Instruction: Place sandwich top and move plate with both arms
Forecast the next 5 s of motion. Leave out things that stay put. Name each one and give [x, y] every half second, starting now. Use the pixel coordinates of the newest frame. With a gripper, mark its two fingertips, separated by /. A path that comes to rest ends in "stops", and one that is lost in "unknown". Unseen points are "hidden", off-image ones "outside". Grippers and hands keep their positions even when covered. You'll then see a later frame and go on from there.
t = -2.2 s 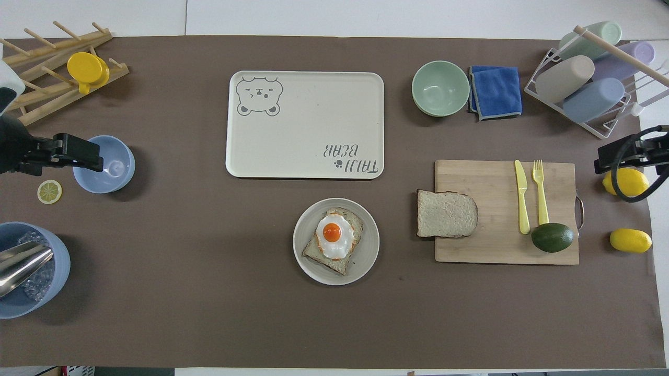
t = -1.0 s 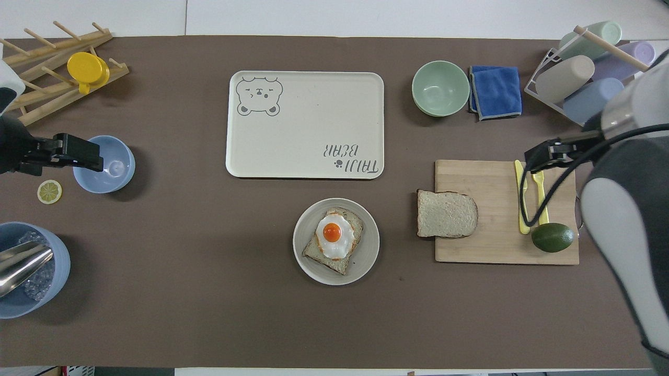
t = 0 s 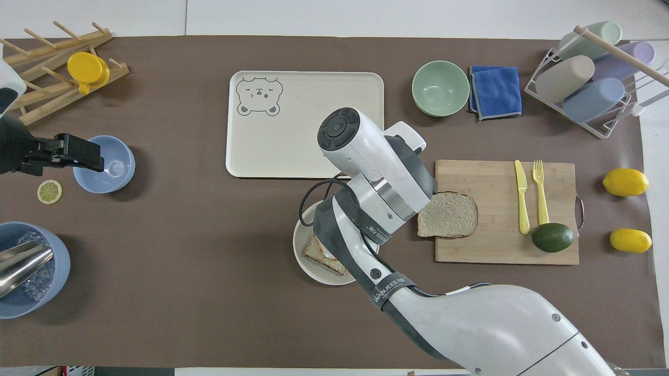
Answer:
plain bread slice: [447, 214] [447, 214] [447, 214] [448, 214] [447, 213] [422, 210] [358, 218] [334, 225] stops
robot's left gripper: [97, 163]/[38, 168] [96, 164]/[37, 168] [98, 171]/[39, 176] [97, 171]/[38, 176] [97, 171]/[38, 176] [97, 171]/[38, 176] [96, 171]/[37, 176] [100, 175]/[42, 180] [105, 179]/[48, 184] [150, 189]/[98, 191] [260, 232]/[219, 231]
robot's right gripper: [424, 192]/[387, 192] [432, 205]/[402, 206] [439, 212]/[409, 215] [442, 216]/[413, 219] [433, 219]/[423, 220] [415, 209]/[411, 210] [343, 230]/[339, 230] [316, 235]/[313, 236] [323, 221]/[300, 222] [469, 171]/[417, 163] [577, 170]/[523, 168]

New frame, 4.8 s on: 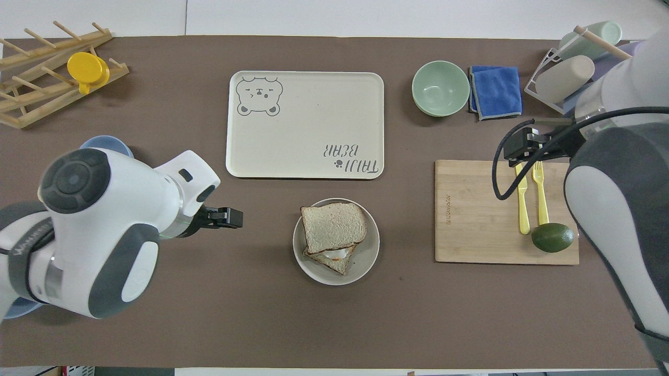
plain bread slice: [333, 226] [333, 226] [333, 226] [333, 226] [333, 226] [331, 222] [323, 200] [311, 166] [304, 140] [300, 113] [298, 111]
round white plate: [336, 241] [336, 241] [336, 241] [336, 241] [335, 241] [334, 237] [330, 219] [318, 187] [314, 161] [309, 133] [307, 129]
bread slice with fried egg: [333, 241] [333, 241] [333, 241] [333, 241] [333, 241] [332, 238] [327, 220] [315, 189] [311, 163] [306, 134] [304, 130]
robot's left gripper: [228, 218]/[184, 219] [282, 236]/[249, 235] [295, 228]/[271, 229] [299, 230]/[282, 231] [300, 230]/[285, 231] [296, 231]/[294, 231] [291, 221]/[289, 221] [270, 178]/[269, 178] [267, 138]/[266, 139] [267, 133]/[265, 134] [266, 130]/[264, 131]
robot's right gripper: [568, 163]/[511, 160] [580, 179]/[528, 177] [597, 174]/[545, 172] [613, 171]/[560, 168] [643, 168]/[587, 163] [650, 172]/[593, 168] stops

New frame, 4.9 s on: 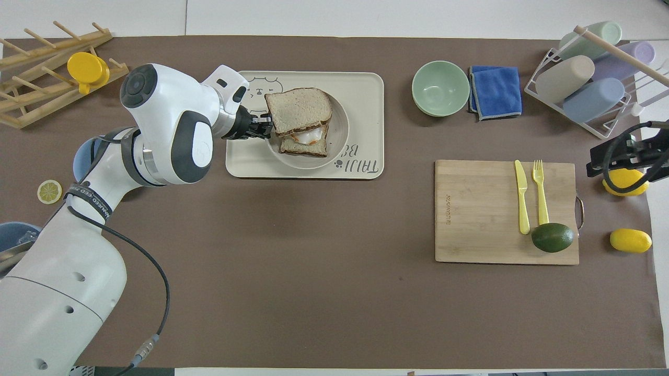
robot's left gripper: [266, 130]/[264, 131] [266, 127]/[254, 130] [237, 110]/[204, 118] [153, 119]/[109, 125] [61, 165]/[2, 172] [24, 217]/outside [34, 202]/outside [47, 201]/outside [80, 166]/[22, 171] [79, 174]/[19, 178] [71, 173]/[11, 179]

